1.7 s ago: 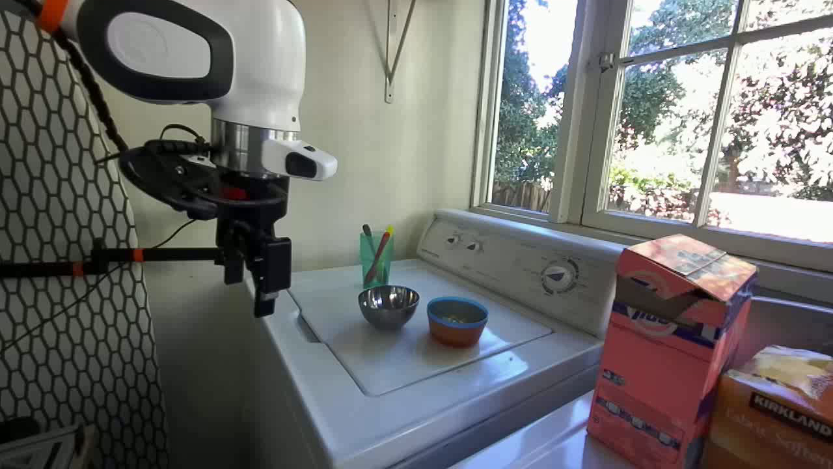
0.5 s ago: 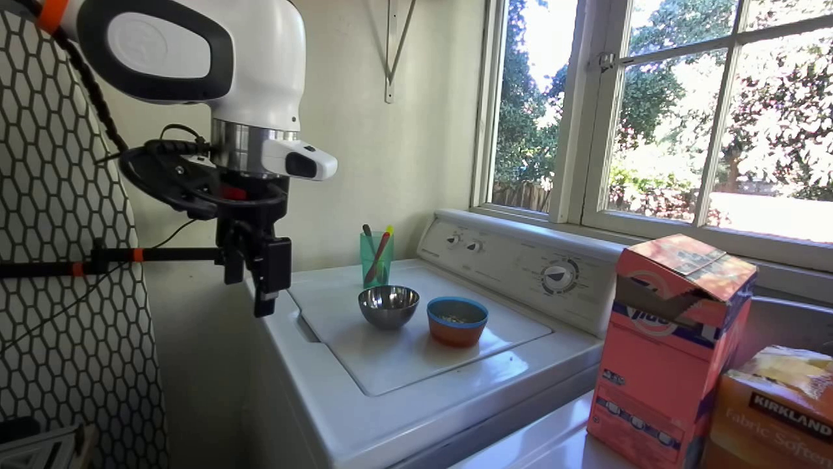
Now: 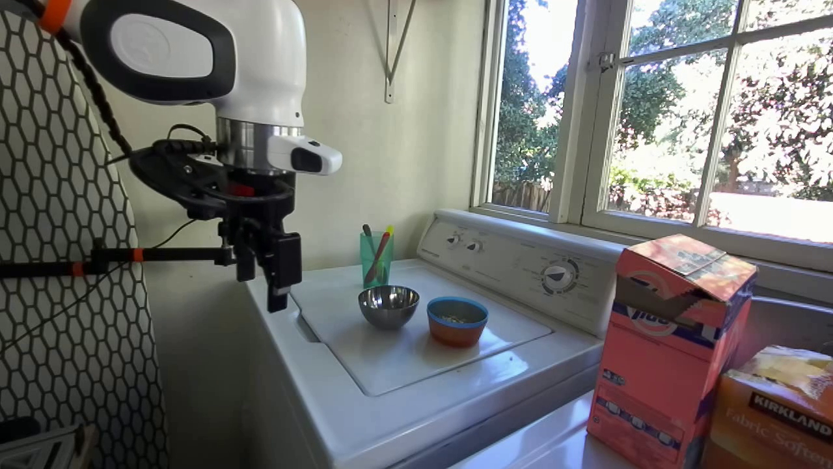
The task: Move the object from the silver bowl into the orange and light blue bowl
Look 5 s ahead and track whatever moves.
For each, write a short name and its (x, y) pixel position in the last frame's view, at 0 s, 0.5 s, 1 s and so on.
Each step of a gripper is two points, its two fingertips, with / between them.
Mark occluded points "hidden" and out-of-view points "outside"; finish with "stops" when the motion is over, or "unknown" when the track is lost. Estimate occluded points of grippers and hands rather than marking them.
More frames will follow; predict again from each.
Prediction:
silver bowl: (388, 306) (388, 306) (388, 306) (388, 306) (388, 306) (383, 307) (379, 306) (395, 286) (413, 263) (425, 253) (456, 261)
gripper: (278, 310)/(248, 283) (357, 291)/(328, 272) (383, 309)/(359, 288) (388, 310)/(364, 288) (395, 321)/(375, 294) (396, 327)/(383, 311) (394, 321)/(393, 319) (416, 299)/(415, 298) (426, 270)/(425, 269) (440, 265)/(439, 264) (476, 263)/(474, 262)

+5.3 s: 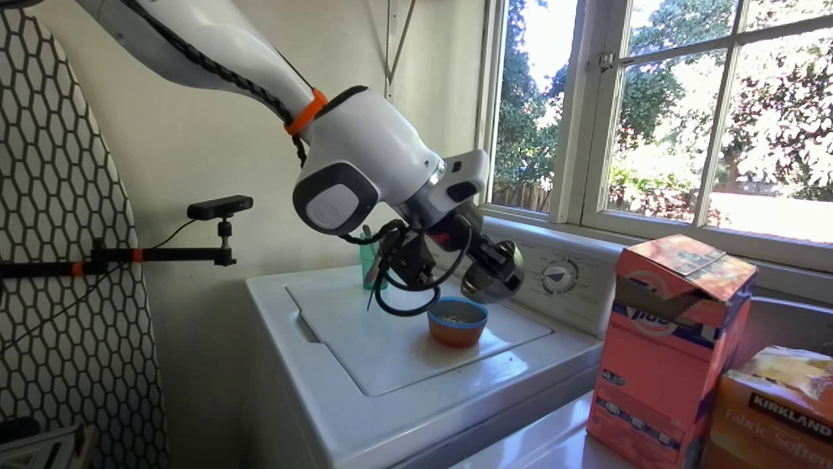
silver bowl: (493, 274) (484, 267) (479, 264) (476, 263) (478, 260) (484, 256) (489, 252) (487, 251) (485, 246) (490, 225) (492, 212)
gripper: (513, 284)/(511, 284) (505, 285)/(504, 285) (495, 254)/(493, 254) (488, 261)/(486, 262) (494, 255)/(493, 255) (500, 249)/(499, 250) (498, 240)/(497, 241) (494, 239)/(493, 240) (491, 238)/(490, 239) (495, 206)/(494, 207) (497, 187)/(497, 188)

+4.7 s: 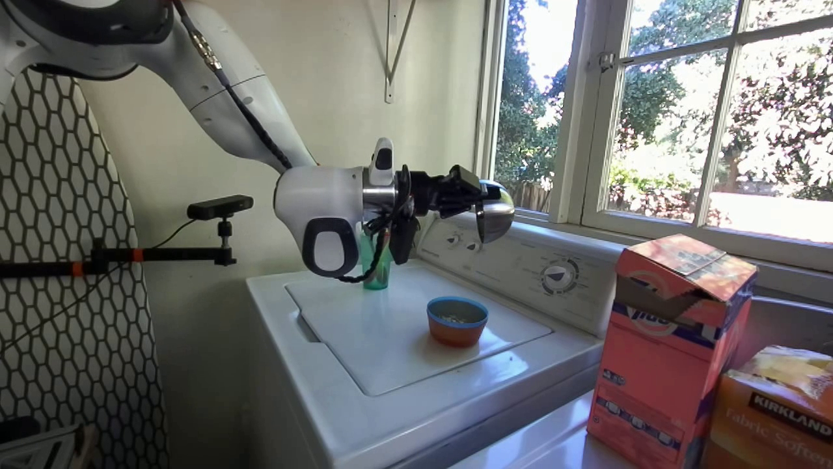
silver bowl: (493, 211) (492, 212) (483, 214) (473, 223) (474, 244) (475, 256) (477, 257) (486, 240) (475, 231) (447, 236) (409, 231)
gripper: (497, 193)/(497, 195) (495, 189)/(495, 190) (485, 193)/(484, 195) (469, 201)/(469, 202) (471, 224)/(471, 225) (473, 239)/(473, 241) (475, 246)/(475, 248) (491, 224)/(490, 225) (494, 218)/(493, 218) (476, 241)/(475, 241) (431, 224)/(429, 224)

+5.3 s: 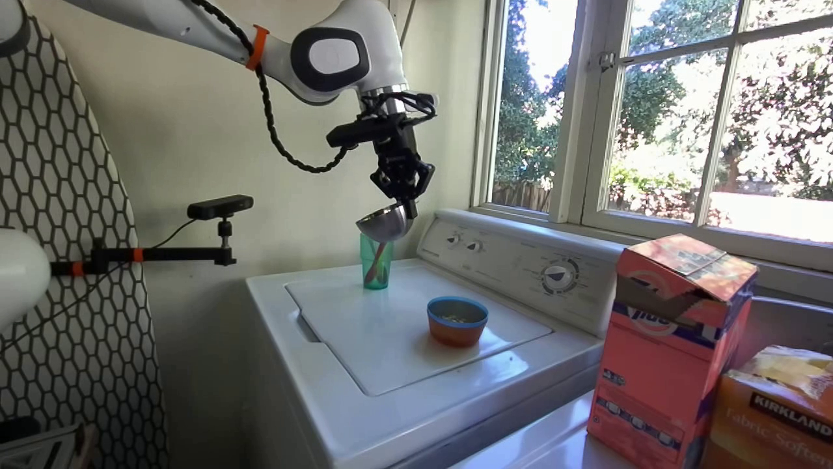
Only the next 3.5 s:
silver bowl: (385, 221) (343, 255) (315, 276) (311, 280) (315, 277) (329, 274) stops
gripper: (413, 221)/(411, 221) (373, 264)/(371, 263) (332, 287)/(330, 286) (333, 291)/(332, 291) (337, 281)/(336, 280) (350, 280)/(349, 279) (365, 286)/(350, 279) (359, 273)/(330, 259)

